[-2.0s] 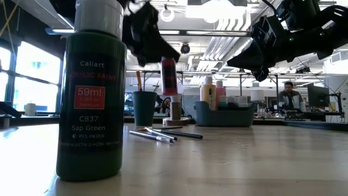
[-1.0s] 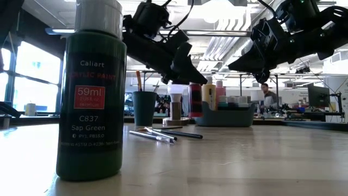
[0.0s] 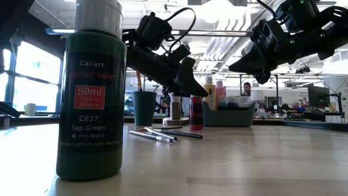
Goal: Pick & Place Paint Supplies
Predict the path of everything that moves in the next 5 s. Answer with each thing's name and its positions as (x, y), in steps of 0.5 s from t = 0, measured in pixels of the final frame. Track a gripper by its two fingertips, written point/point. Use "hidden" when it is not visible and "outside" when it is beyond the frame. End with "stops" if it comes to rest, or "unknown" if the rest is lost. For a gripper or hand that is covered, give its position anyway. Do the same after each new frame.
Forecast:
robot's left gripper: (203, 86)/(207, 84) (203, 86)/(209, 83) (203, 78)/(211, 73) (201, 77)/(209, 73) (177, 52)/(181, 47) (139, 43)/(139, 37) (120, 27)/(120, 22) (115, 39)/(114, 34) stops
robot's right gripper: (229, 69)/(229, 69) (229, 69)/(229, 69) (229, 70)/(229, 70) (229, 70)/(229, 70) (229, 70)/(229, 71) (229, 71)/(229, 71) (224, 70)/(224, 70) (208, 95)/(208, 95) (204, 90)/(207, 94) (200, 87)/(207, 93) (198, 84)/(206, 90)

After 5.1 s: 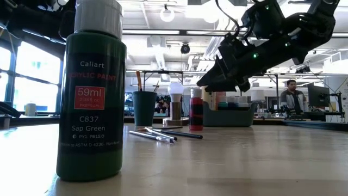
red paint bottle: (196, 109) (196, 109) (196, 109) (197, 109) (199, 106) (202, 103) (225, 74) (243, 83) (243, 90) (237, 99) (237, 106)
robot's right gripper: (198, 85)/(205, 91) (192, 94)/(200, 98) (189, 91)/(196, 95) (191, 93)/(196, 95) (192, 94)/(195, 96) (197, 86)/(201, 88) (221, 61)/(225, 62) (237, 71)/(242, 72) (237, 77)/(242, 78) (232, 86)/(238, 86) (233, 96)/(239, 96)

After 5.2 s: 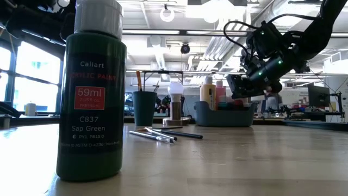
robot's left gripper: (113, 42)/(113, 38) (113, 42)/(113, 38) (113, 43)/(113, 38) (113, 43)/(113, 38) (113, 43)/(113, 38) (113, 43)/(113, 38) (113, 43)/(113, 38) (111, 48)/(110, 45) stops
robot's right gripper: (233, 97)/(239, 97) (229, 91)/(239, 91) (225, 36)/(230, 42) (230, 19)/(227, 33) (213, 26)/(212, 41) outside/(202, 15) (193, 20)/(195, 32) (192, 27)/(195, 35) (193, 29)/(195, 35) (190, 19)/(192, 23) (184, 6)/(184, 10)

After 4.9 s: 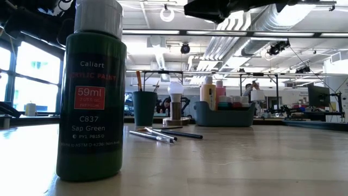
silver craft knife with clear cap: (152, 137) (152, 137) (152, 137) (152, 137) (152, 137) (152, 137) (152, 137) (152, 137) (159, 137) (173, 134) (177, 131)
silver paintbrush: (160, 133) (160, 133) (160, 133) (160, 133) (160, 133) (160, 133) (160, 133) (160, 133) (164, 134) (172, 133) (174, 130)
black-handled paintbrush: (171, 133) (171, 133) (171, 133) (171, 133) (171, 133) (171, 133) (171, 133) (171, 133) (171, 133) (175, 133) (183, 131)
robot's left gripper: (112, 47)/(111, 43) (112, 47)/(111, 43) (112, 55)/(107, 48) (118, 69)/(115, 65) (118, 68)/(118, 68) (130, 82)/(129, 82) (111, 105)/(111, 105) (111, 120)/(111, 120) (148, 123)/(148, 123) (173, 124)/(173, 124) (180, 119)/(180, 119)
robot's right gripper: (185, 8)/(185, 12) (179, 22)/(179, 27) (180, 28)/(179, 32) (193, 27)/(193, 28) (210, 34)/(210, 34) (221, 53)/(221, 53) stops

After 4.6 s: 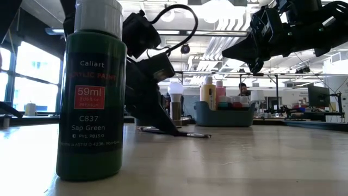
black-handled paintbrush: (176, 133) (184, 131) stops
robot's left gripper: (174, 124)/(174, 124) (181, 118)/(181, 118) (193, 90)/(193, 90) (167, 37)/(167, 37) (123, 29)/(123, 29) (112, 55)/(112, 55) (107, 59)/(107, 59) (120, 49)/(120, 49) (118, 52)/(118, 52) stops
robot's right gripper: (222, 54)/(222, 54) (222, 54)/(222, 54) (222, 54)/(222, 55) (224, 63)/(224, 63) (224, 62)/(224, 62) (221, 60)/(221, 60) (219, 78)/(219, 78) (219, 114)/(219, 114) (214, 114)/(213, 116) (212, 130)/(212, 130) (213, 133)/(213, 133)

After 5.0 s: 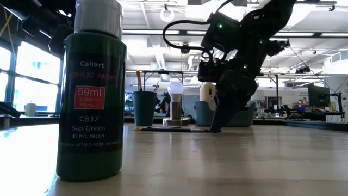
silver craft knife with clear cap: (177, 130) (177, 130) (177, 130) (177, 130) (177, 130) (176, 130) (180, 127) (183, 116) (176, 95) (170, 75) (167, 67)
silver paintbrush: (174, 130) (174, 130) (174, 130) (174, 130) (174, 130) (173, 129) (169, 129) (166, 128) stops
robot's left gripper: (116, 55)/(116, 55) (116, 55)/(116, 55) (116, 55)/(116, 55) (116, 55)/(116, 55) (116, 55)/(116, 55) (116, 55)/(116, 55) (116, 55)/(116, 55) (117, 56)/(117, 56) (123, 43)/(123, 43) (128, 32)/(128, 32) (137, 30)/(137, 30)
robot's right gripper: (213, 133)/(213, 133) (214, 133)/(214, 133) (215, 133)/(215, 133) (211, 131)/(212, 130) (207, 132)/(207, 131) (207, 136)/(207, 135) (215, 135)/(215, 135) (218, 109)/(218, 109) (217, 87)/(217, 87) (198, 74)/(198, 74) (193, 68)/(193, 68)

